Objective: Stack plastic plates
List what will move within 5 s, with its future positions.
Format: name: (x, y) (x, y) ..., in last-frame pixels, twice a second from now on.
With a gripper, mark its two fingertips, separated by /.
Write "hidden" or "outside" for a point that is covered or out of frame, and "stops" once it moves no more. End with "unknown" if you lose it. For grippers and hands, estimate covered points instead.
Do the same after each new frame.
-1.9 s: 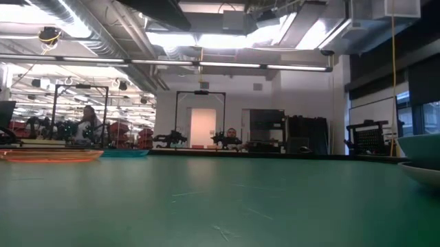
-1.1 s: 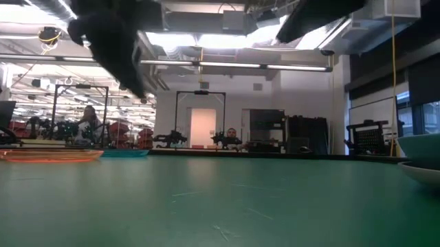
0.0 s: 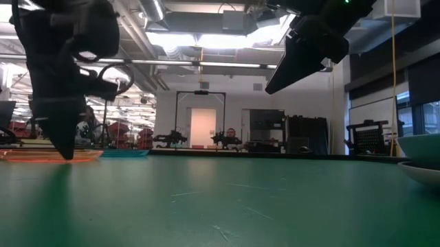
translucent orange plate: (51, 156) (71, 156) (154, 135) (188, 136) (183, 137) (186, 130) (256, 93) (375, 71) (434, 113) (428, 118) (425, 116)
robot's left gripper: (67, 156)/(67, 159) (73, 159)/(73, 159) (132, 103)/(132, 103) (148, 131)/(147, 131) (145, 131)/(145, 131) (150, 132)/(150, 132) (120, 97)/(113, 95) (117, 90)/(110, 89) (122, 89)/(115, 88) stops
robot's right gripper: (267, 90)/(269, 86) (267, 90)/(269, 86) (246, 81)/(243, 81) (240, 102)/(230, 100) (222, 133)/(215, 123) (222, 130)/(221, 130) (263, 82)/(262, 82) outside outside outside outside

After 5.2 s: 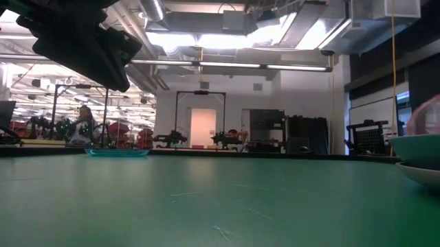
translucent teal plate: (117, 153) (117, 153) (117, 153) (117, 153) (117, 153) (117, 153) (117, 153) (117, 153) (121, 153) (171, 140) (190, 125)
robot's left gripper: (125, 89)/(119, 88) (137, 86)/(132, 86) (162, 97)/(160, 98) (141, 125)/(143, 130) (131, 135)/(134, 139) (130, 138)/(133, 141) (136, 141)/(139, 143) (130, 153)/(134, 155) (134, 155)/(134, 155) (165, 138)/(165, 138) (183, 75)/(183, 75)
robot's right gripper: outside (349, 37)/(338, 43) (280, 81)/(279, 80) (284, 82)/(281, 82) (284, 83)/(281, 83) (284, 83)/(281, 83) (283, 82)/(280, 82) (283, 82)/(280, 82) (283, 83)/(280, 82) (274, 70)/(271, 68) (247, 59)/(246, 59)

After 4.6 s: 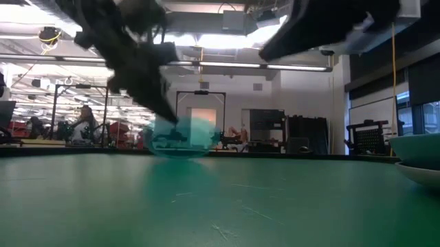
translucent teal plate: (181, 137) (192, 122) (202, 106) (212, 91) (334, 61) (419, 114) hidden hidden hidden hidden hidden
robot's left gripper: (174, 126)/(174, 126) (180, 74)/(179, 74) (178, 69)/(178, 69) (183, 67)/(182, 66) (191, 56)/(181, 52) (193, 58)/(184, 54) (193, 58)/(184, 54) (186, 66)/(179, 62) (19, 123)/(3, 117) outside outside
robot's right gripper: (265, 58)/(263, 57) (246, 58)/(244, 57) (242, 66)/(240, 66) (238, 70)/(238, 69) (332, 9)/(331, 9) outside outside (292, 33)/(290, 39) (273, 72)/(272, 70) stops

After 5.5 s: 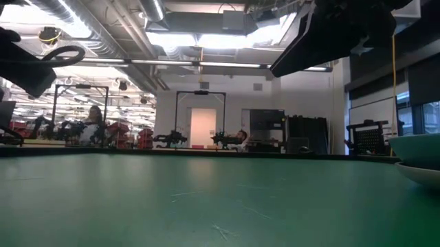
translucent orange plate: hidden hidden hidden (89, 167) (134, 167) (134, 167) (158, 163) (211, 146) (309, 111) (407, 77) (419, 107)
robot's left gripper: outside outside outside (137, 179)/(127, 184) (202, 103)/(196, 100) (126, 139)/(117, 140) (144, 136)/(138, 136) (142, 118)/(134, 116) (127, 67)/(117, 61) (130, 69)/(120, 63) (137, 73)/(130, 68)
robot's right gripper: (273, 72)/(272, 70) (273, 72)/(272, 70) (273, 73)/(272, 71) (274, 73)/(273, 71) (273, 75)/(272, 73) (219, 130)/(211, 121) (191, 175)/(186, 166) (203, 167)/(202, 166) (299, 66)/(299, 66) outside outside

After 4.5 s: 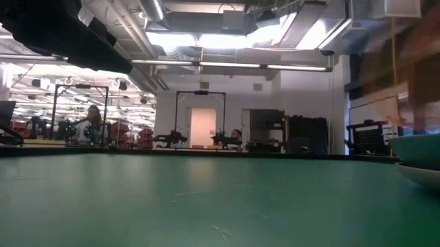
translucent orange plate: (407, 77) (419, 107) hidden hidden hidden hidden hidden hidden hidden hidden hidden
robot's left gripper: (130, 69)/(120, 63) (137, 73)/(130, 68) (137, 72)/(129, 67) (164, 79)/(159, 77) (169, 43)/(168, 42) (137, 49)/(137, 49) (124, 42)/(124, 42) (120, 48)/(120, 48) (113, 45)/(113, 45) (118, 63)/(118, 63) (118, 63)/(118, 63)
robot's right gripper: outside outside outside (340, 46)/(325, 52) (270, 55)/(268, 57) (279, 66)/(278, 66) (324, 44)/(324, 44) (354, 48)/(354, 49) (347, 68)/(347, 68) stops

